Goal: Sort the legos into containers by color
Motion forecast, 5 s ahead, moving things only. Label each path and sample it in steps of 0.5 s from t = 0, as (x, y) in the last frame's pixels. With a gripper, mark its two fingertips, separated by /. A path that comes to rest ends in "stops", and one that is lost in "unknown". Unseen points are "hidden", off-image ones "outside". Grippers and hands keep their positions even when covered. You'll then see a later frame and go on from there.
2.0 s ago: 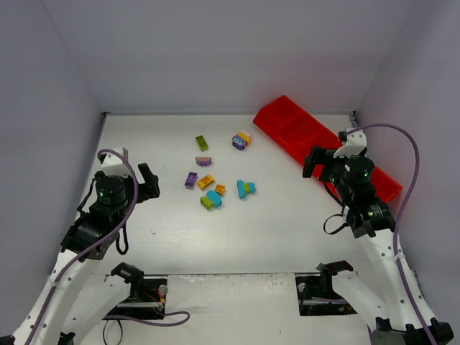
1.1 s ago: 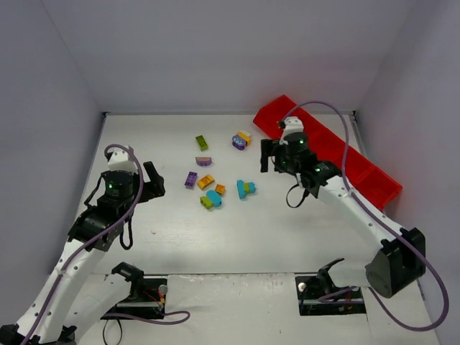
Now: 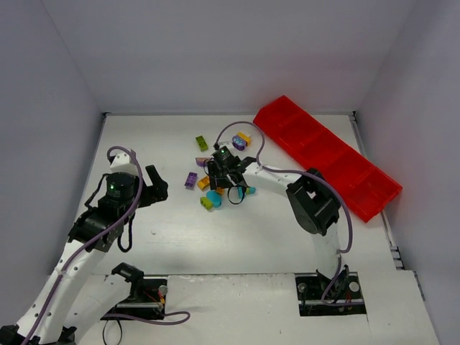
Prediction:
small orange square brick: (220, 190) (225, 182) (231, 170) hidden hidden (285, 138) stops
robot's right gripper: (213, 186)/(227, 184) (217, 187)/(224, 186) (246, 145)/(254, 144) (284, 119)/(292, 120) (285, 126)/(302, 127) (237, 148)/(258, 141) (195, 187)/(213, 173) (196, 190)/(214, 177) (208, 178)/(220, 170) (286, 128)/(301, 128) (286, 125)/(309, 123)

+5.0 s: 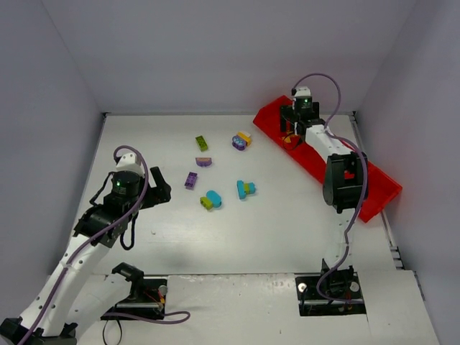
purple rectangular brick: (191, 180) (191, 180) (191, 180) (191, 180) hidden hidden hidden hidden hidden (318, 162) (318, 162)
robot's left gripper: (144, 192)/(168, 187) (143, 192)/(167, 186) (135, 196)/(160, 190) (129, 203)/(155, 197) (130, 204)/(155, 197) (140, 195)/(165, 189) (145, 193)/(169, 187) (146, 192)/(170, 187) (143, 193)/(167, 188) (136, 198)/(161, 192) (133, 202)/(158, 196)
robot's right gripper: (286, 125)/(309, 123) (218, 147)/(242, 141) (185, 173)/(206, 169) (186, 181)/(198, 179) (197, 181)/(204, 179) (286, 139)/(294, 141) (313, 150)/(324, 155) (275, 140)/(296, 142) (216, 150)/(234, 138) (198, 166)/(209, 149) (203, 164)/(205, 161)

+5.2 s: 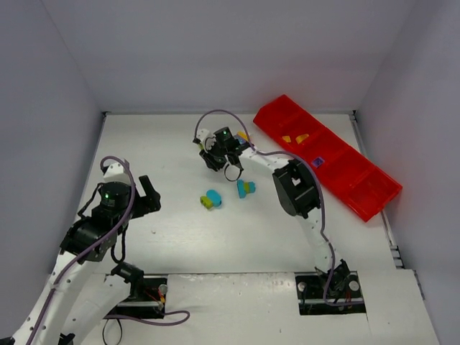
long lime green brick: (202, 143) (202, 143) (202, 143) (202, 143) (202, 143) hidden hidden hidden (236, 158) (237, 158) (243, 157)
robot's left gripper: (133, 201)/(158, 195) (143, 194)/(167, 189) (151, 182)/(175, 177) (168, 154)/(190, 147) (186, 144)/(205, 137) (193, 148)/(208, 143) (197, 151)/(203, 150) (212, 138)/(218, 140) (231, 161)/(236, 166) (232, 159)/(237, 164) (233, 157)/(240, 163)
robot's right gripper: (209, 166)/(212, 162) (293, 136)/(299, 136) (313, 145)/(324, 149) (307, 138)/(325, 144) (295, 144)/(313, 151) (290, 157)/(308, 163) (285, 161)/(304, 165) (261, 152)/(278, 154) (238, 149)/(253, 148) (236, 150)/(245, 149) (236, 152)/(240, 152)

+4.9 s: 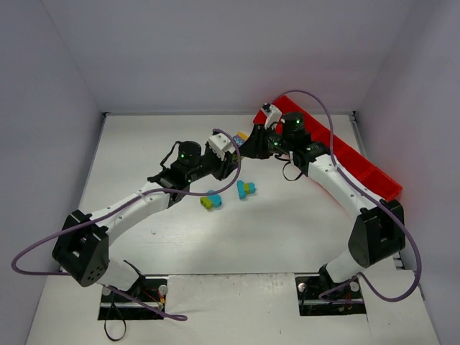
long lime green brick: (238, 157) (257, 157) (328, 155) (345, 173) (339, 181) (339, 181) (339, 181) hidden hidden hidden hidden
teal oval brick: (214, 198) (214, 198) (214, 198) (214, 198) (214, 198) (214, 198) (215, 199) (220, 188) (224, 177) stops
robot's left gripper: (234, 158)/(239, 163) (224, 153)/(243, 167) (196, 175)/(218, 184) (188, 194)/(211, 200) (190, 200)/(211, 209) (197, 197)/(214, 208) (201, 201)/(213, 210) (205, 198)/(213, 205) (212, 176)/(220, 185) stops
robot's right gripper: (236, 152)/(240, 152) (254, 152)/(259, 152) (339, 146)/(345, 149) (350, 166)/(357, 170) (337, 155)/(353, 164) (303, 150)/(320, 156) (297, 151)/(313, 156) (285, 153)/(301, 156) (239, 159)/(253, 158) (221, 169)/(235, 167) (220, 174)/(225, 173)

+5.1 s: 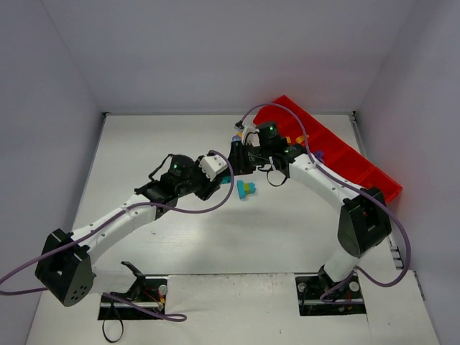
teal oval brick: (225, 176) (229, 176) (247, 161) (326, 163) (359, 177) (370, 198) hidden hidden hidden hidden hidden
rounded lime green brick: hidden hidden (221, 189) (220, 187) (220, 186) (220, 185) (222, 183) (224, 180) (225, 178) (225, 178) (236, 173)
robot's left gripper: (212, 176)/(219, 185) (215, 176)/(222, 185) (216, 184)/(223, 193) (214, 183)/(222, 190) (213, 180)/(221, 188) (214, 180)/(222, 188) (216, 180)/(224, 188) (219, 174)/(226, 183) (220, 173)/(227, 182) (220, 172)/(227, 182) (216, 168)/(229, 186)
robot's right gripper: (221, 174)/(224, 174) (224, 173)/(229, 173) (244, 159)/(250, 159) (326, 154)/(333, 157) (373, 173)/(380, 179) (372, 184)/(385, 194) (335, 160)/(354, 171) (245, 161)/(260, 160) (223, 172)/(236, 170) (218, 177)/(227, 175) (220, 177)/(225, 176)

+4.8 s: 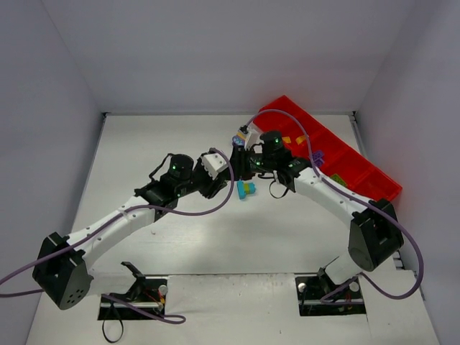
rounded lime green brick: (226, 178) (251, 166) (329, 169) (346, 176) (347, 173) hidden hidden hidden hidden hidden (347, 172)
teal and lime brick stack: (246, 189) (246, 189) (246, 189) (246, 189) (246, 189) (246, 189) (246, 188) (247, 187) (241, 182) (236, 170) (231, 172)
robot's left gripper: (218, 172)/(226, 182) (213, 168)/(230, 186) (209, 179)/(227, 195) (212, 187)/(228, 203) (227, 176)/(239, 195) (235, 179)/(243, 198) (237, 183)/(244, 202) (239, 184)/(244, 201) (231, 187)/(236, 201) (225, 167)/(234, 181) (223, 166)/(233, 181)
robot's right gripper: (218, 177)/(223, 176) (243, 166)/(249, 166) (338, 160)/(345, 164) (344, 171)/(355, 178) (334, 154)/(349, 163) (314, 160)/(330, 167) (302, 166)/(318, 171) (300, 168)/(316, 172) (287, 167)/(301, 170) (250, 160)/(263, 160) (234, 166)/(247, 165)

